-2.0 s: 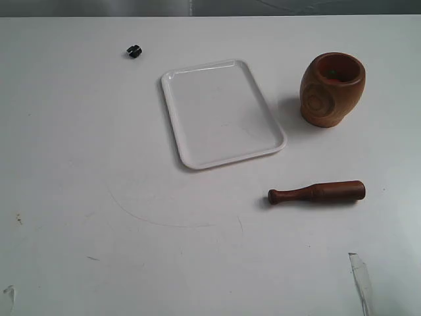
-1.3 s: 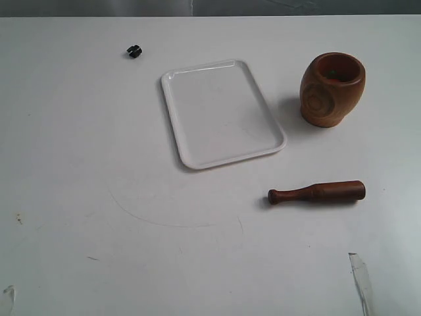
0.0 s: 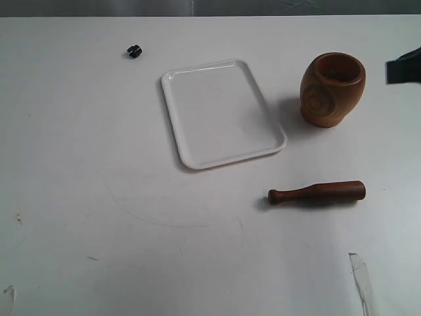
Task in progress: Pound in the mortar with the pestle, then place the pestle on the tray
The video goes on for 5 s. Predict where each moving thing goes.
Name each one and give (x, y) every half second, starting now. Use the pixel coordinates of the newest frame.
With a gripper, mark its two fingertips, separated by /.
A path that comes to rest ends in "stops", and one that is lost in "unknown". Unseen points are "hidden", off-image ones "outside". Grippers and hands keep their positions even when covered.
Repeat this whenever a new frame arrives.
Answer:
brown wooden pestle: (318, 192) (318, 192) (318, 192) (318, 192) (318, 193) (312, 186) (290, 95) (322, 47) (352, 26) (348, 32) (336, 45)
robot's right gripper: (403, 66)/(403, 66) (341, 154)/(341, 154) (304, 200)/(309, 160) (295, 211)/(299, 179) (292, 209)/(290, 187) (290, 201)/(289, 189) (256, 97)/(261, 83) outside (373, 15)/(390, 15) (343, 12)/(357, 10) outside

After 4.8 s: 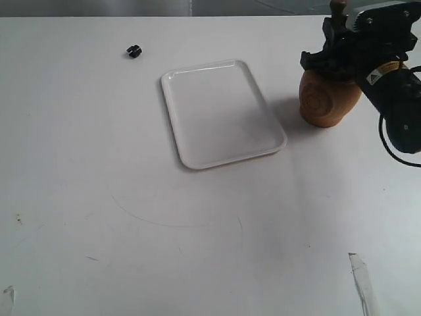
brown wooden pestle: (336, 45) (336, 46) (338, 40) (344, 22) (351, 21) (344, 31) (333, 48) hidden hidden (254, 70) (229, 108)
robot's right gripper: (325, 26)/(338, 23) (337, 8)/(353, 4) (331, 8)/(346, 4) outside (327, 27)/(341, 23) outside outside outside outside (237, 70)/(248, 63) (208, 92)/(217, 86)

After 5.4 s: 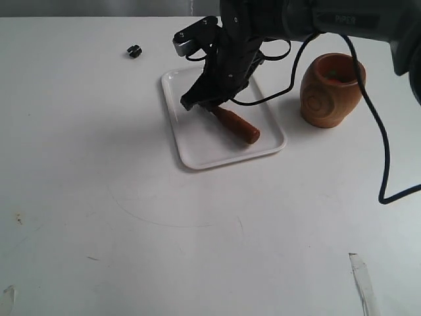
brown wooden pestle: (230, 120) (224, 123) (220, 124) (225, 121) (225, 122) stops
robot's right gripper: (208, 108)/(223, 98) (203, 95)/(230, 77) (195, 35)/(224, 21) outside outside outside outside outside (398, 174)/(398, 174) (405, 169)/(405, 169) (382, 202)/(382, 202)

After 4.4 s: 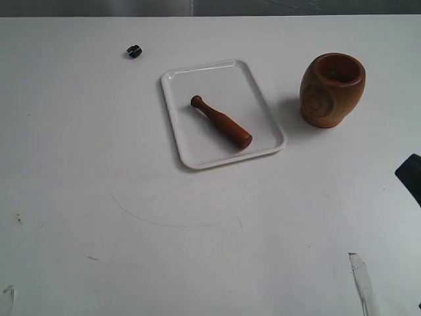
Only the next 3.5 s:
robot's right gripper: (406, 165)/(406, 165) (386, 196)/(386, 196) outside outside outside stops

